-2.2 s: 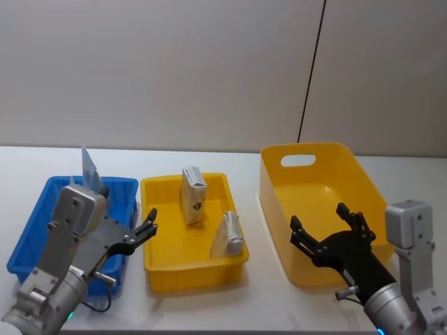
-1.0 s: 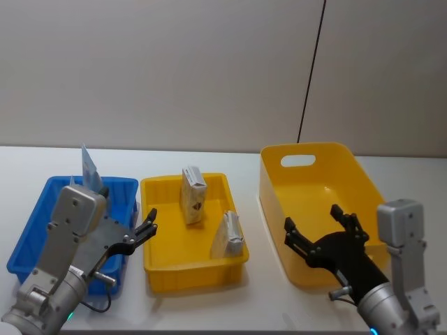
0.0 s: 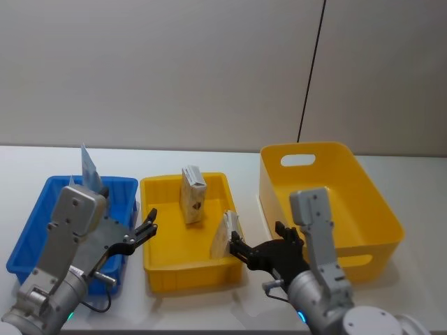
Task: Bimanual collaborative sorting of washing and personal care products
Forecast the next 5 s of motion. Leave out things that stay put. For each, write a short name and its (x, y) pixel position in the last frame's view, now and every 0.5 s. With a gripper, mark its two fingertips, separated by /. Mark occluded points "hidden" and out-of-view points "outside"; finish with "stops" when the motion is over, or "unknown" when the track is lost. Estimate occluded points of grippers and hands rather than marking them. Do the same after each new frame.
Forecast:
white and beige wrapped packet: (227, 239) (227, 239) (227, 239) (226, 239) (223, 233) (220, 223) (217, 213) (251, 186) (286, 160) (305, 167) (307, 203)
robot's right gripper: (233, 234)/(275, 224) (215, 236)/(257, 226) (203, 238)/(244, 229) (199, 237)/(239, 228) (204, 234)/(230, 228) (211, 230)/(225, 226) (206, 207)/(221, 203) (222, 166)/(238, 163) (274, 145)/(290, 142) (298, 156)/(313, 153) (299, 166)/(325, 163)

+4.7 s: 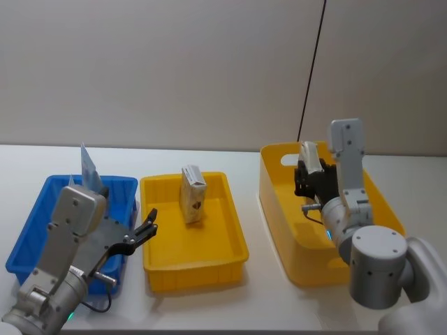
white and beige wrapped packet: (310, 174) (305, 223) (298, 226) stops
light blue tube with red logo: (79, 225) (79, 225) (79, 225) (79, 225) (79, 225) (79, 225) (79, 225) (79, 225) (74, 223) (89, 207) (110, 187)
robot's left gripper: (108, 190)/(153, 213) (108, 190)/(153, 213) (108, 190)/(153, 213) (85, 186)/(132, 206) (60, 187)/(109, 202) (53, 201)/(100, 211) (52, 208)/(97, 216) (59, 207)/(93, 214) (66, 207)/(80, 211) (80, 192)/(90, 196) (106, 170)/(117, 174)
robot's right gripper: (302, 162)/(317, 160) (297, 168)/(331, 163) (290, 162)/(334, 153) (288, 159)/(332, 150) stops

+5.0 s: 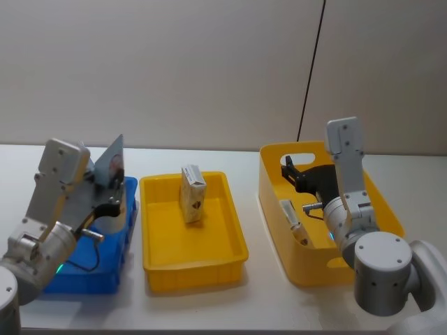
light blue tube with red logo: (110, 187) (149, 172) (199, 166) (222, 164) (236, 164) (237, 164) (239, 164) (240, 164) (240, 164) (240, 164) (235, 163)
robot's left gripper: (106, 170)/(117, 174) (149, 153)/(159, 159) (203, 146)/(212, 152) (231, 146)/(240, 153) (239, 146)/(248, 153) (242, 146)/(250, 153) (242, 146)/(251, 153) (243, 146)/(251, 153) (242, 146)/(251, 153) (242, 146)/(251, 153) (239, 141)/(257, 156)
robot's right gripper: (288, 158)/(332, 148) (288, 158)/(332, 148) (288, 158)/(332, 148) (287, 158)/(331, 148) (283, 170)/(327, 157) (273, 189)/(313, 170) (250, 206)/(286, 180) (233, 207)/(267, 179) (224, 197)/(258, 171) (210, 193)/(240, 171) (211, 187)/(228, 175)

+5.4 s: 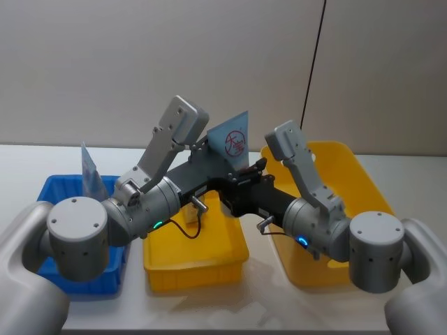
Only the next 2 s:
light blue tube with red logo: (232, 163) (254, 157) (278, 160) (306, 177) (333, 194)
robot's right gripper: (216, 182)/(227, 175) (238, 172)/(247, 167) (274, 165)/(282, 162) (313, 162)/(322, 160) (333, 171)/(362, 166)

